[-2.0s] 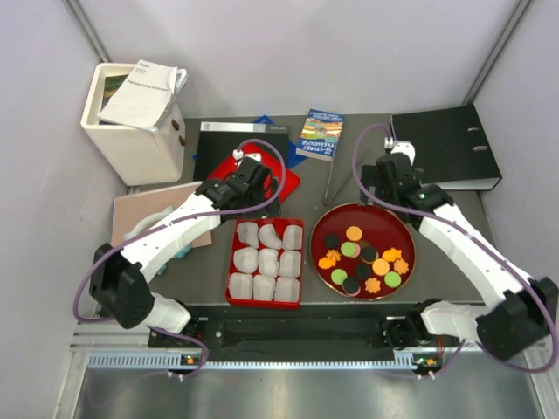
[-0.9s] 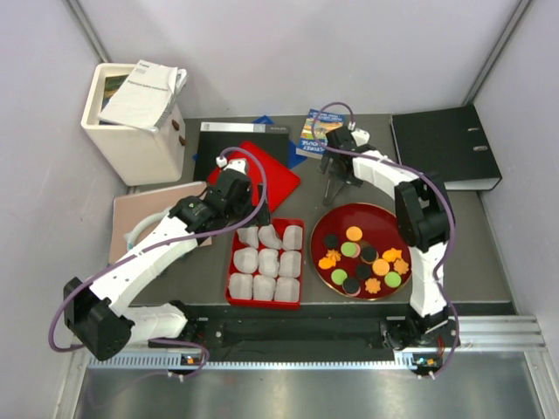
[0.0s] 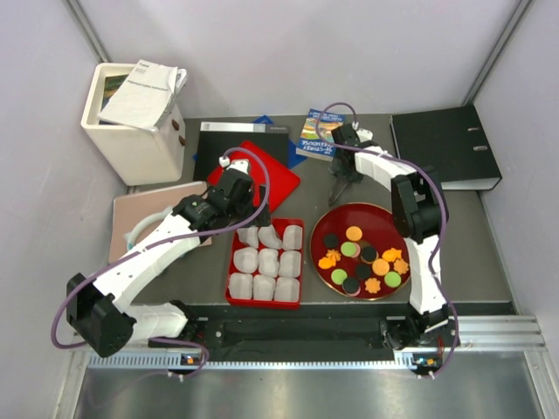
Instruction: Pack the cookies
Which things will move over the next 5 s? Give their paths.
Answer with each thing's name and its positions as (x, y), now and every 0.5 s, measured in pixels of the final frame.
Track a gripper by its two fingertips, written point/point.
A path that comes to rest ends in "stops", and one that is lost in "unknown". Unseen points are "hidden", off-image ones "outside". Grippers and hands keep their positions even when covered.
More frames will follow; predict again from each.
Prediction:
metal tongs: (344, 177) (351, 176) (358, 180) (363, 177) (367, 173) (370, 171) (370, 170) (372, 167) (382, 145) (379, 176) (399, 225)
robot's left gripper: (237, 218)/(268, 217) (238, 219)/(268, 218) (238, 220)/(268, 219) (242, 221)/(272, 220) (249, 225)/(278, 223) (246, 226)/(276, 224) (244, 227)/(274, 226) stops
robot's right gripper: (337, 176)/(352, 181) (344, 175)/(362, 182) (353, 182)/(362, 185) (361, 160)/(371, 163) (364, 164)/(374, 167) (365, 166)/(379, 170) (358, 170)/(379, 176) (366, 175)/(372, 177) (370, 148)/(378, 151) (367, 177)/(379, 179) (394, 226)/(410, 227)

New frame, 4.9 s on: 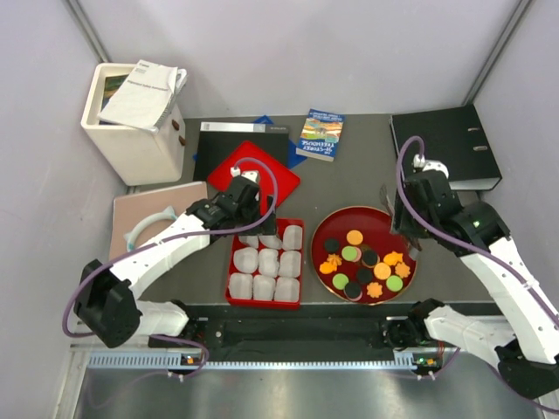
metal tongs: (399, 222) (397, 250) (389, 261) (386, 266) (384, 271) (382, 259) (365, 244) (318, 236) (296, 236) (293, 255) (296, 258)
black sandwich cookie: (369, 258) (369, 258) (369, 258) (369, 258) (369, 258) (363, 243) (340, 229) (291, 225) (269, 228) (264, 251) (269, 257)
robot's left gripper: (247, 229)/(276, 229) (249, 231)/(278, 230) (249, 235)/(278, 234) (248, 238)/(277, 237) (249, 240)/(277, 239) (248, 240)/(277, 238) (233, 230)/(263, 225) (210, 230)/(240, 220) (206, 237)/(236, 226) (206, 240)/(236, 230) (207, 243)/(237, 233)
robot's right gripper: (394, 223)/(409, 225) (390, 253)/(411, 255) (374, 264)/(395, 264) (376, 270)/(393, 270) (379, 273)/(392, 274) (382, 268)/(391, 268) (358, 245)/(367, 244) (310, 235)/(318, 233) (291, 237)/(298, 234) (290, 260)/(298, 255) (294, 263)/(302, 258)

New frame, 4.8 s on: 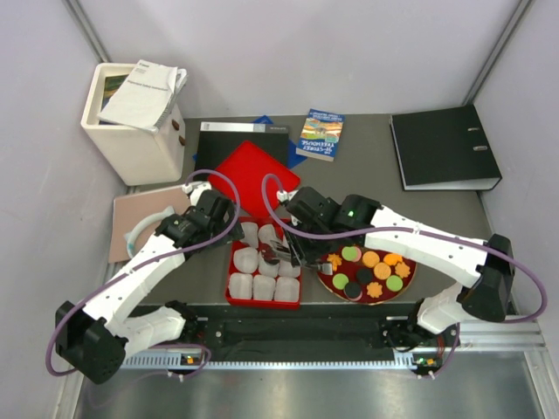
metal tongs: (299, 258) (289, 260) (318, 251) (343, 251) (355, 260) (360, 265) (360, 264) (351, 255) (317, 249) (283, 248) (273, 254)
green round cookie: (349, 253) (349, 253) hidden hidden hidden (349, 253) (348, 252) (337, 241) (296, 237) (255, 239) (244, 249)
robot's left gripper: (207, 243)/(237, 233) (207, 243)/(237, 234) (208, 242)/(238, 233) (216, 243)/(245, 235) (219, 244)/(248, 237) (220, 244)/(250, 237) (220, 244)/(250, 237) (220, 244)/(249, 237) (201, 241)/(229, 229) (195, 244)/(222, 229) (192, 250)/(219, 234)
robot's right gripper: (295, 263)/(302, 259) (288, 265)/(301, 258) (300, 248)/(317, 241) (344, 260)/(361, 256) (355, 265)/(372, 262) (357, 271)/(373, 269) (357, 272)/(368, 270) (351, 254)/(361, 252) (313, 246)/(321, 243) (279, 253)/(287, 248) (271, 260)/(279, 256)

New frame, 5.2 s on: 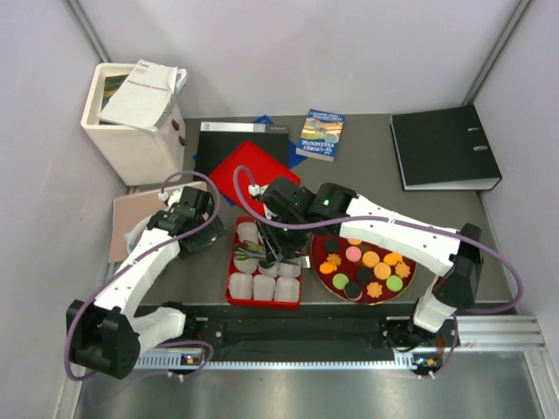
metal tongs: (272, 257) (269, 258) (306, 239) (359, 243) (364, 244) (364, 243) (363, 242) (328, 242) (313, 253) (309, 259) (333, 243)
green round cookie: (242, 252) (248, 264) stops
orange round cookie: (355, 237) (355, 237) (355, 237) hidden (355, 237) (352, 235) (349, 233) (305, 231) (289, 248) (288, 259) (286, 256)
robot's left gripper: (192, 251)/(219, 234) (191, 251)/(218, 235) (192, 251)/(219, 236) (201, 252)/(228, 237) stops
robot's right gripper: (270, 261)/(277, 256) (265, 264)/(279, 255) (301, 241)/(317, 234) (356, 251)/(373, 248) (359, 251)/(376, 249) (361, 256)/(374, 255) (359, 242)/(370, 242) (324, 240)/(334, 237) (309, 258)/(319, 254) (307, 263)/(321, 257) (312, 253)/(330, 247)

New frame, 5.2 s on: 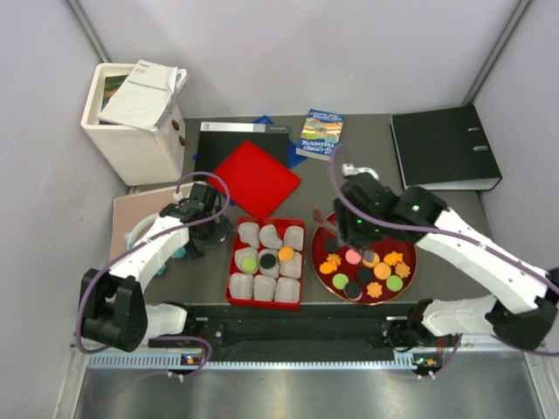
metal tongs: (344, 236) (367, 261) (368, 270) (366, 273) (364, 277) (359, 268) (349, 248) (345, 252) (341, 258) (336, 264) (338, 262)
robot's right gripper: (339, 239)/(356, 236) (361, 263)/(378, 262) (366, 273)/(382, 271) (360, 271)/(376, 269) (361, 277)/(374, 275) (350, 263)/(368, 260) (345, 251)/(363, 249) (340, 253)/(356, 250) (336, 267)/(353, 263) (330, 266)/(346, 261) (333, 266)/(343, 263)

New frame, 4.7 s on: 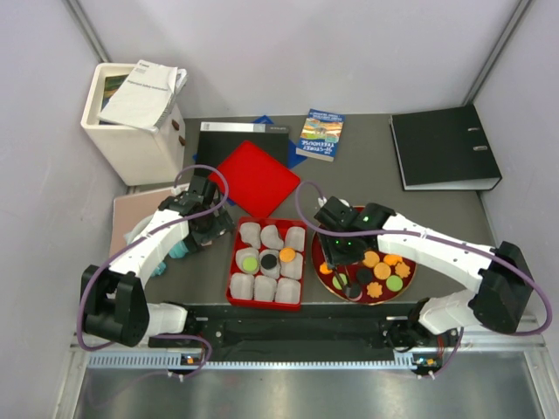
metal tongs: (334, 266) (341, 259) (339, 241) (317, 259) (296, 275) (289, 281) (287, 281) (298, 260) (305, 246) (303, 245) (308, 250)
black sandwich cookie: (324, 241) (326, 240) (321, 228) (293, 248) (268, 267) (262, 280) (264, 291) stops
robot's right gripper: (330, 266)/(343, 263) (339, 263)/(349, 260) (336, 241)/(345, 238) (307, 266)/(316, 260) (294, 282)/(303, 275) (285, 286)/(294, 278) (283, 289)/(294, 278) (290, 274)/(298, 268) (303, 250)/(307, 248) (302, 249)/(306, 247) (306, 256)/(310, 254)

